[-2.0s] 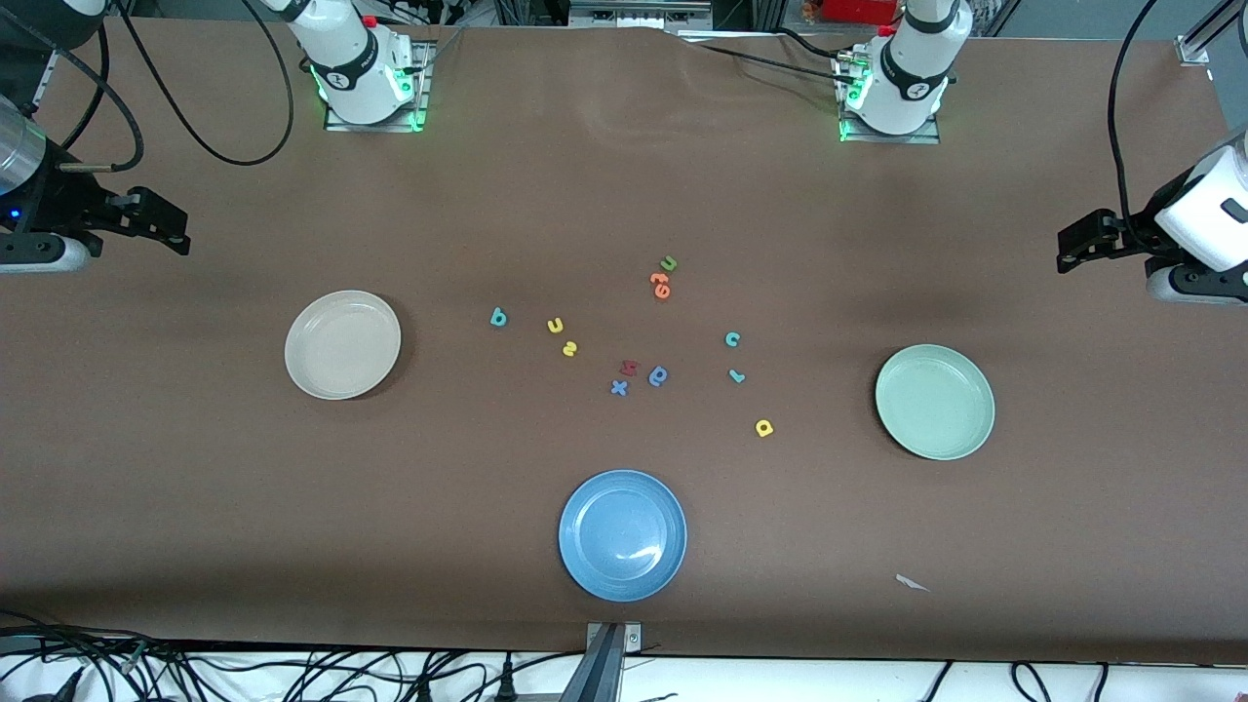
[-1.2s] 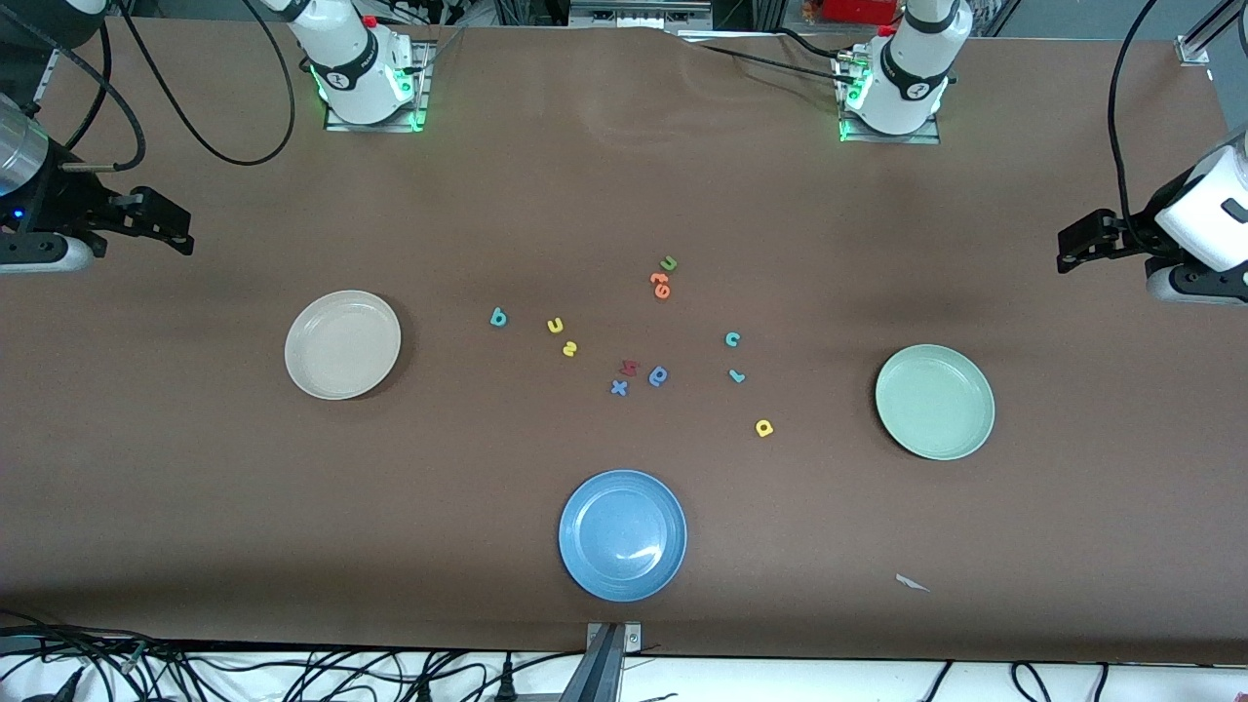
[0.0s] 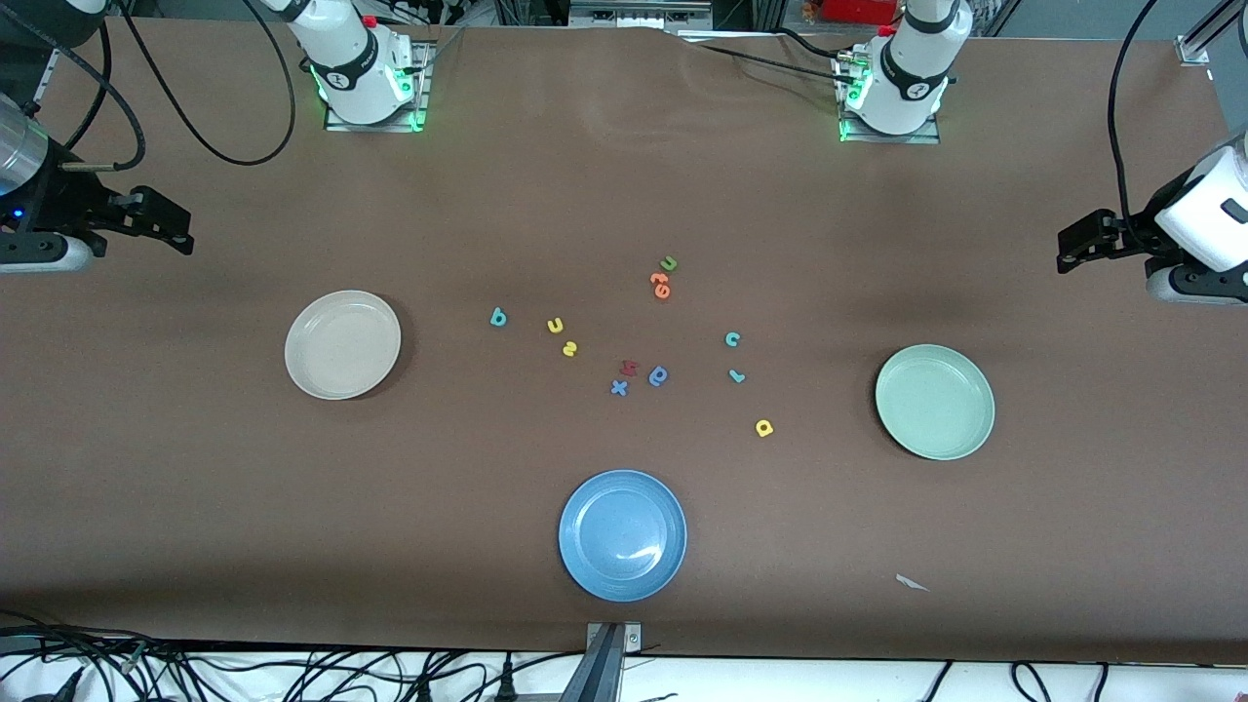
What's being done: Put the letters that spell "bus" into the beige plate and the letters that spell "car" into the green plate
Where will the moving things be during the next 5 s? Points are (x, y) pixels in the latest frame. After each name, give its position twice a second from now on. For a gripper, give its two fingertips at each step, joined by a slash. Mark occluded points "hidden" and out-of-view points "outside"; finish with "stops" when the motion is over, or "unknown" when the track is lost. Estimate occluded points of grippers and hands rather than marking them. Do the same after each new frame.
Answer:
robot's left gripper: (1060, 266)/(1141, 270) (1060, 266)/(1141, 270) (1061, 268)/(1142, 273) (1061, 269)/(1143, 274) (1062, 269)/(1143, 274) (1062, 271)/(1144, 276) (1062, 271)/(1143, 276) (1062, 272)/(1144, 276) (1060, 274)/(1141, 279) (1016, 300)/(1092, 307) (883, 344)/(946, 348)
robot's right gripper: (109, 250)/(188, 248) (109, 249)/(188, 247) (109, 249)/(188, 247) (109, 249)/(188, 247) (110, 247)/(189, 245) (110, 247)/(189, 245) (110, 247)/(189, 245) (110, 247)/(189, 245) (112, 246)/(190, 244) (125, 244)/(201, 242) (133, 242)/(209, 239)

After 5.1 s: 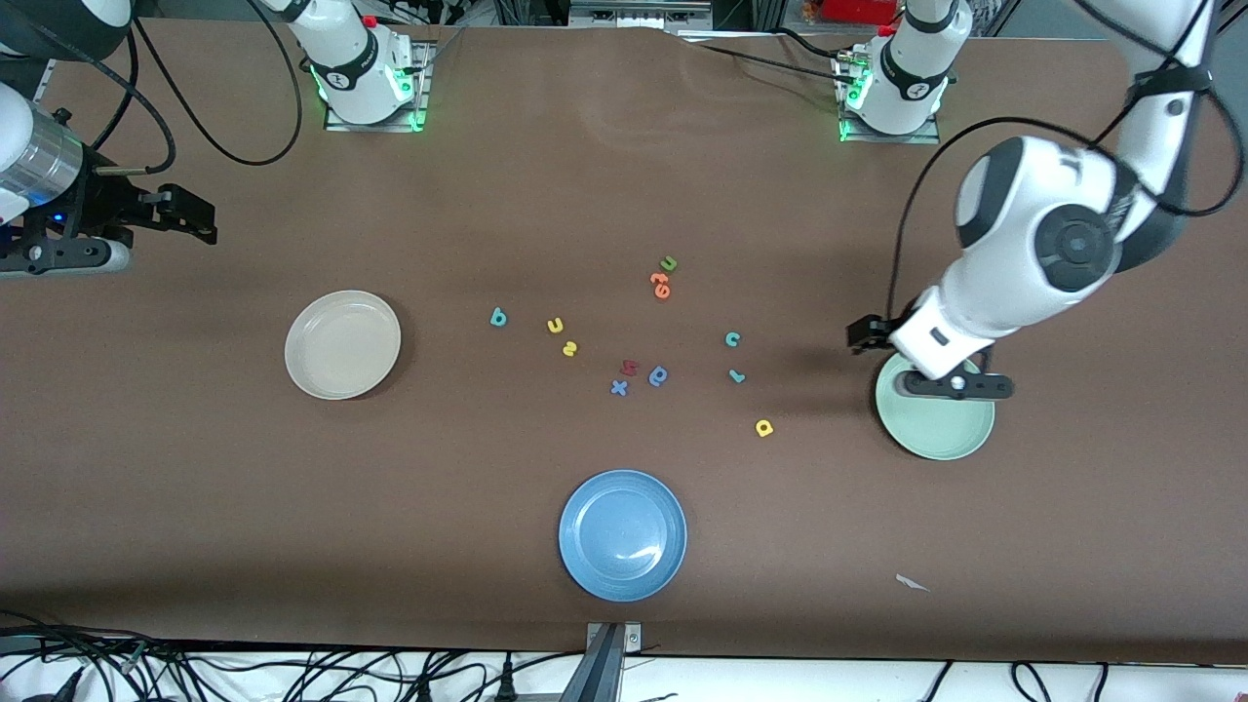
robot's left gripper: (859, 347)/(920, 351) (761, 340)/(815, 340) (717, 338)/(768, 335) (712, 344)/(757, 341) (714, 342)/(748, 340) (717, 342)/(742, 341) (721, 343)/(739, 342) stops
robot's right gripper: (135, 241)/(211, 238) (169, 248)/(243, 241) (349, 329)/(410, 313) (477, 334)/(519, 325) (514, 341)/(551, 333) (536, 327)/(568, 320) (545, 327)/(570, 321) (547, 332)/(560, 329) (460, 340)/(474, 339) (343, 331)/(358, 328) (330, 327)/(363, 322)

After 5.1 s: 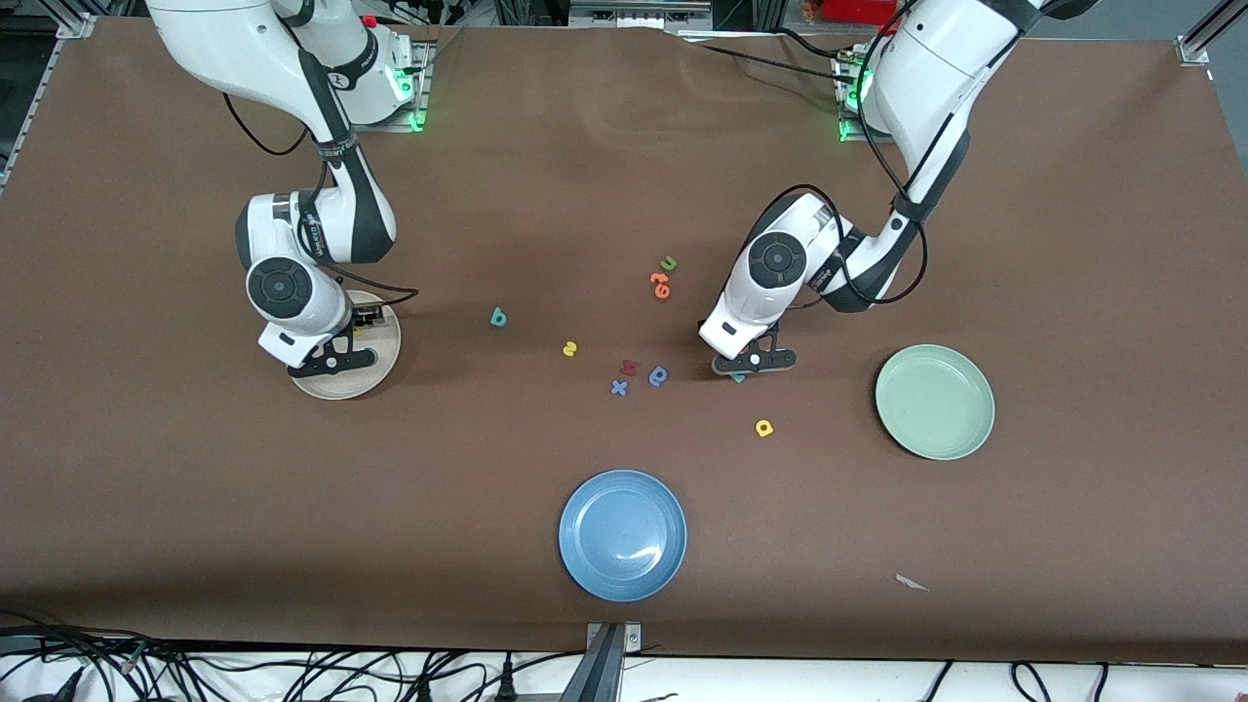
teal letter b: (497, 316) (497, 316) hidden hidden hidden hidden hidden hidden hidden hidden (378, 337)
robot's left gripper: (724, 341)/(732, 341) (730, 344)/(738, 344) (773, 369)/(783, 369) (885, 407)/(894, 408) (935, 409)/(953, 412) (912, 405)/(963, 415) (829, 411)/(882, 414) (756, 419)/(806, 410) (747, 429)/(790, 417) (748, 427)/(779, 417) (750, 429)/(776, 420)
robot's right gripper: (327, 328)/(367, 322) (413, 317)/(459, 318) (475, 312)/(506, 327) (487, 313)/(509, 326) (493, 317)/(504, 324) (432, 327)/(446, 331) (351, 329)/(366, 331) (355, 329)/(373, 331) (364, 329)/(413, 334) (457, 317)/(495, 332) (531, 334)/(562, 354)

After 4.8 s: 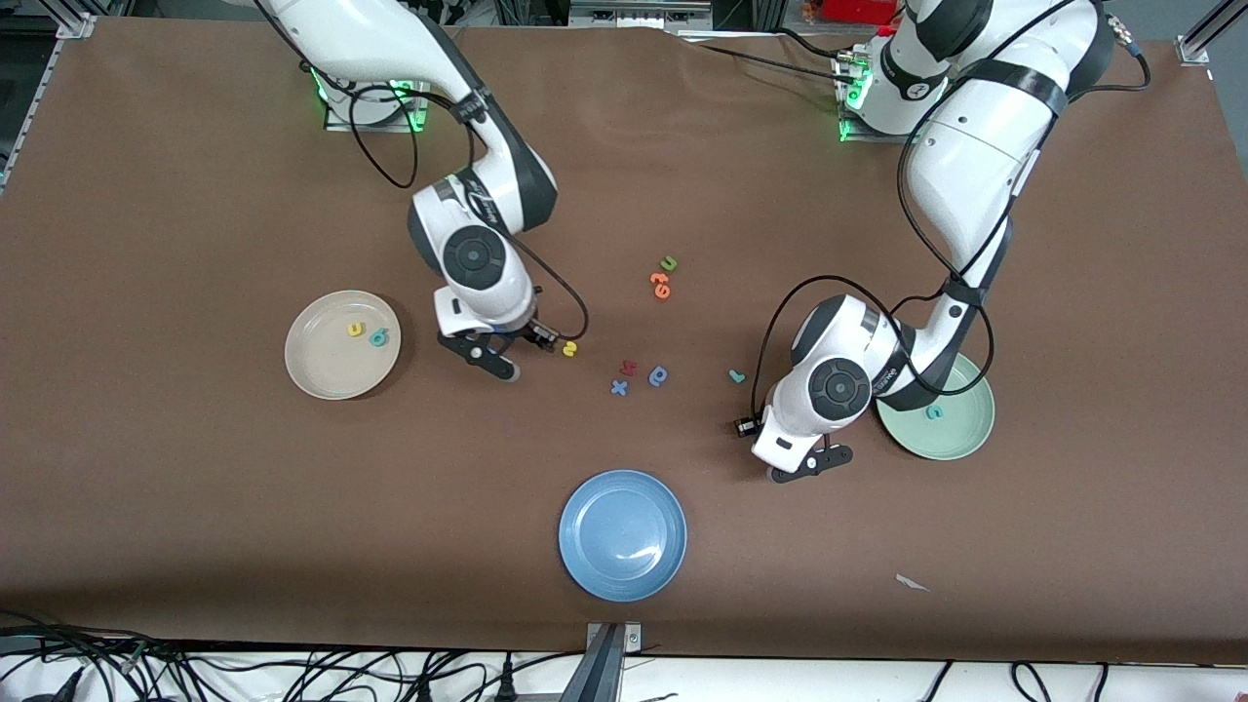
yellow letter s: (569, 349) hidden (569, 349) (569, 349) (513, 360) (398, 371) hidden hidden (333, 345) stops
robot's left gripper: (749, 427)/(776, 418) (750, 430)/(775, 422) (755, 430)/(772, 424) (763, 436)/(777, 431) (854, 437)/(870, 436) (907, 422)/(923, 423) (900, 403)/(936, 405) (811, 384)/(863, 377) (737, 375)/(782, 355) (722, 387)/(759, 367) (717, 380)/(743, 365)
robot's right gripper: (508, 325)/(543, 345) (546, 340)/(575, 358) (559, 340)/(579, 352) (564, 344)/(573, 350) (531, 356)/(541, 361) (420, 355)/(432, 357) (325, 341)/(337, 341) (324, 341)/(359, 340) (307, 335)/(360, 327) (224, 381)/(293, 368) (118, 353)/(205, 341)

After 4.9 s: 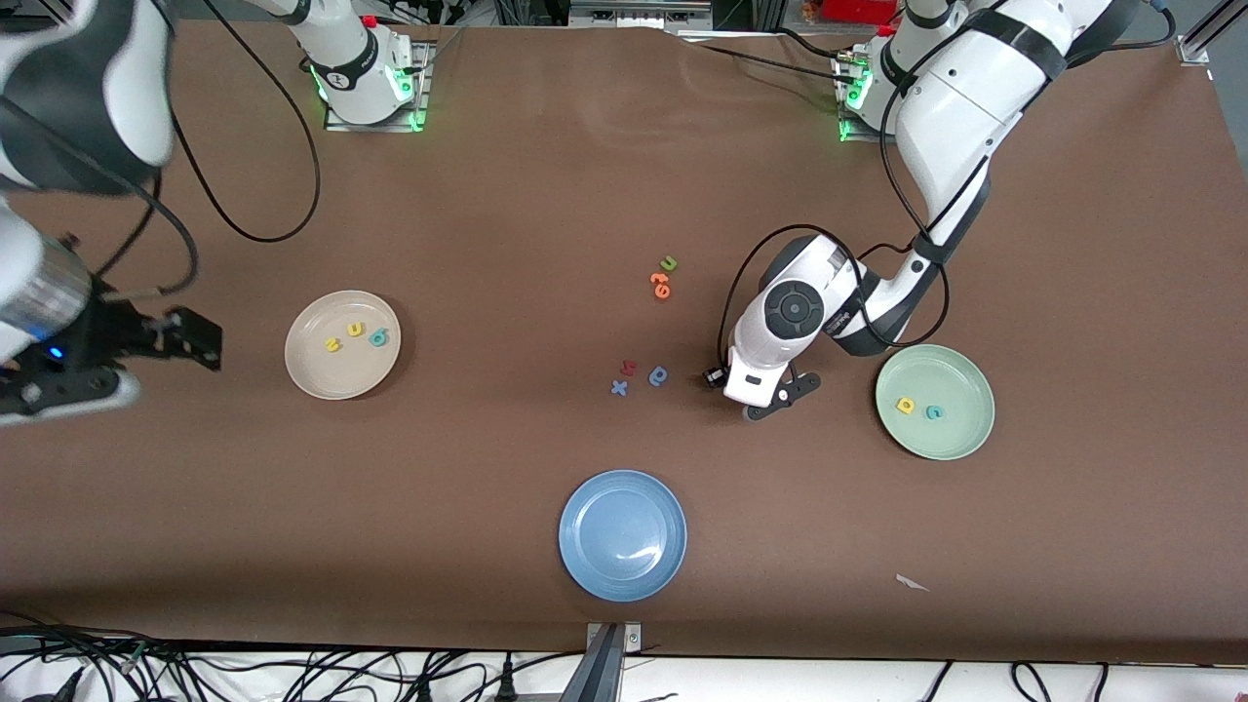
robot's left gripper: (717, 380)/(744, 366) (720, 378)/(740, 367) (724, 378)/(738, 370) (727, 377)/(736, 372) (729, 376)/(735, 373) (741, 379)/(746, 376) (805, 398)/(811, 396) (900, 405)/(906, 404) (927, 403)/(947, 403) (931, 408)/(990, 408) (960, 388)/(1021, 390)
robot's right gripper: (126, 370)/(213, 357) (130, 298)/(215, 289) (150, 266)/(230, 261) (110, 244)/(189, 244) (110, 249)/(188, 250) (112, 250)/(188, 251) (120, 251)/(195, 251) stops

